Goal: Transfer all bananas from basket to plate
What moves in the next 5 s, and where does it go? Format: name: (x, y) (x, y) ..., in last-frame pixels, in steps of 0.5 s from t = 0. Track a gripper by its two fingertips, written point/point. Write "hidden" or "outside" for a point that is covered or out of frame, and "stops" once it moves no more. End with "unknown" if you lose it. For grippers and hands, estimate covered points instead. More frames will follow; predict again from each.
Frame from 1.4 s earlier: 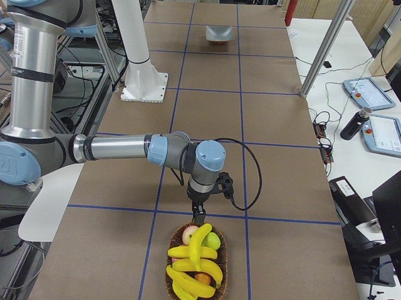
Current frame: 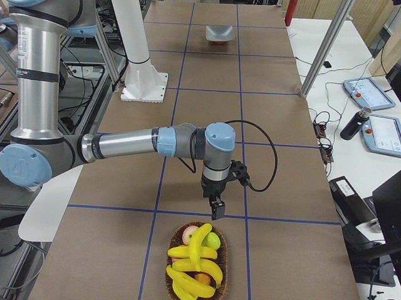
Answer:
yellow banana: (197, 244) (197, 244) (197, 244) (197, 244) (199, 243) (203, 239) (212, 229) (223, 193) (234, 155) (242, 119) (237, 91)
yellow banana: (192, 252) (192, 252) (192, 252) (192, 252) (196, 250) (199, 249) stops
robot's right gripper: (206, 198)/(213, 218) (217, 195)/(229, 214) (204, 208)/(221, 224) (189, 230)/(207, 245) (185, 239)/(203, 253) (196, 235)/(205, 241) (204, 227)/(213, 233) (228, 203)/(237, 210) (241, 156)/(247, 161) (238, 106)/(242, 112) (231, 78)/(234, 83)

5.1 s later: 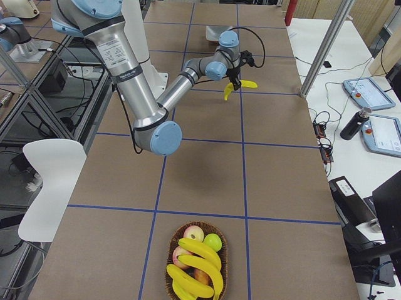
yellow banana: (236, 86) (235, 72) (234, 57) (232, 48) (229, 43) (229, 40) (229, 37) (229, 36) (230, 36) (229, 35) (224, 30)
robot's left gripper: outside outside (241, 9)/(244, 8) (242, 25)/(246, 25) (241, 29)/(244, 28) (239, 31)/(242, 31) (238, 34)/(240, 34) (238, 36)/(239, 36) (238, 36)/(239, 36) (238, 34)/(239, 34) (236, 26)/(237, 26)
robot's right gripper: (230, 75)/(233, 80) (228, 62)/(231, 66) (232, 55)/(234, 59) (228, 49)/(230, 52) (225, 44)/(228, 48) (225, 40)/(227, 44) (225, 37)/(228, 41) (225, 37)/(228, 41) (224, 37)/(229, 44) (225, 42)/(231, 52) (232, 55)/(237, 66)

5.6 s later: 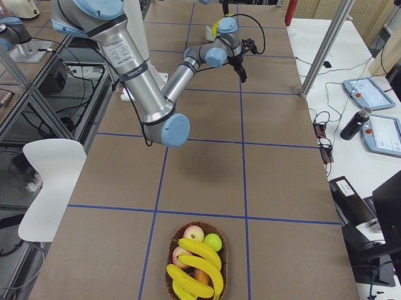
robot's left gripper: (227, 21)/(227, 21) (221, 22)/(222, 22) (224, 22)/(225, 21) (225, 22)/(226, 22) (225, 22)/(226, 22) (227, 19)/(228, 19) (229, 13)/(231, 13) (235, 11)/(235, 12) (240, 3)/(238, 6) (240, 0)/(238, 4) outside/(238, 3)
robot's right gripper: (237, 71)/(243, 81) (239, 74)/(246, 85) (239, 76)/(247, 86) (240, 76)/(247, 87) (240, 76)/(248, 87) (240, 77)/(248, 88) (244, 96)/(253, 107) (242, 130)/(253, 144) (230, 160)/(241, 176) (215, 209)/(223, 229) (211, 229)/(215, 252)

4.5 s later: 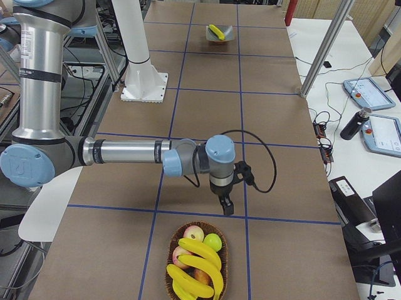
yellow banana: (202, 250) (202, 250) (202, 250) (203, 252) (205, 253) (213, 248) (222, 242) (239, 205) (256, 166) (258, 120) (255, 81)
robot's left gripper: (240, 0)/(238, 4) outside/(238, 3) outside/(238, 3) outside/(238, 3) outside/(237, 2) outside/(236, 3) outside/(236, 3) (237, 0)/(235, 4) (238, 1)/(236, 5) (241, 5)/(238, 7) (244, 8)/(244, 8)
robot's right gripper: (214, 212)/(222, 233) (211, 230)/(215, 253) (206, 232)/(209, 254) (200, 238)/(202, 258) (198, 244)/(200, 255) (203, 240)/(205, 251) (212, 232)/(215, 242) (231, 206)/(234, 215) (250, 162)/(253, 170) (254, 108)/(256, 115) (249, 74)/(250, 80)

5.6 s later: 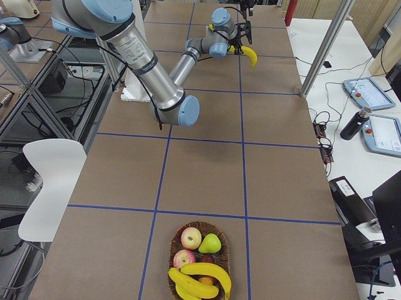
yellow banana: (247, 52) (243, 44) (242, 38) (243, 33) (243, 32) (242, 32) (242, 32) (242, 32) (242, 31) (239, 28) (233, 22)
robot's left gripper: (245, 19)/(250, 16) (245, 25)/(251, 23) (242, 29)/(248, 27) (237, 33)/(244, 31) (237, 34)/(244, 31) (238, 34)/(244, 32) (238, 35)/(243, 33) (238, 35)/(242, 33) (239, 34)/(242, 33) (238, 32)/(240, 32) (233, 25)/(234, 25)
robot's right gripper: (241, 47)/(242, 54) (235, 36)/(236, 44) (233, 29)/(234, 36) (233, 25)/(234, 33) (232, 25)/(233, 33) (231, 25)/(233, 32) (231, 24)/(232, 32) (231, 24)/(233, 33) (232, 24)/(234, 40) (234, 43)/(236, 58) (238, 66)/(242, 80)

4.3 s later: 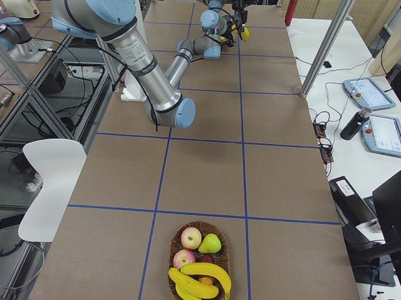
yellow banana: (242, 31) (236, 25) (230, 19) (232, 20) (230, 26) (227, 33) (223, 32) stops
robot's left gripper: (238, 34)/(241, 33) (235, 29)/(237, 29) (233, 22)/(232, 23) (234, 22)/(232, 24) (231, 27)/(228, 29) (230, 28)/(226, 32) (231, 26)/(225, 31) stops
robot's right gripper: (232, 32)/(234, 48) (236, 55)/(238, 69) (240, 76)/(245, 90) (245, 92)/(253, 106) (247, 100)/(255, 115) (247, 101)/(256, 116) (247, 106)/(255, 121) (241, 138)/(250, 154) (236, 192)/(249, 210) (221, 234)/(233, 253) (208, 259)/(217, 280)

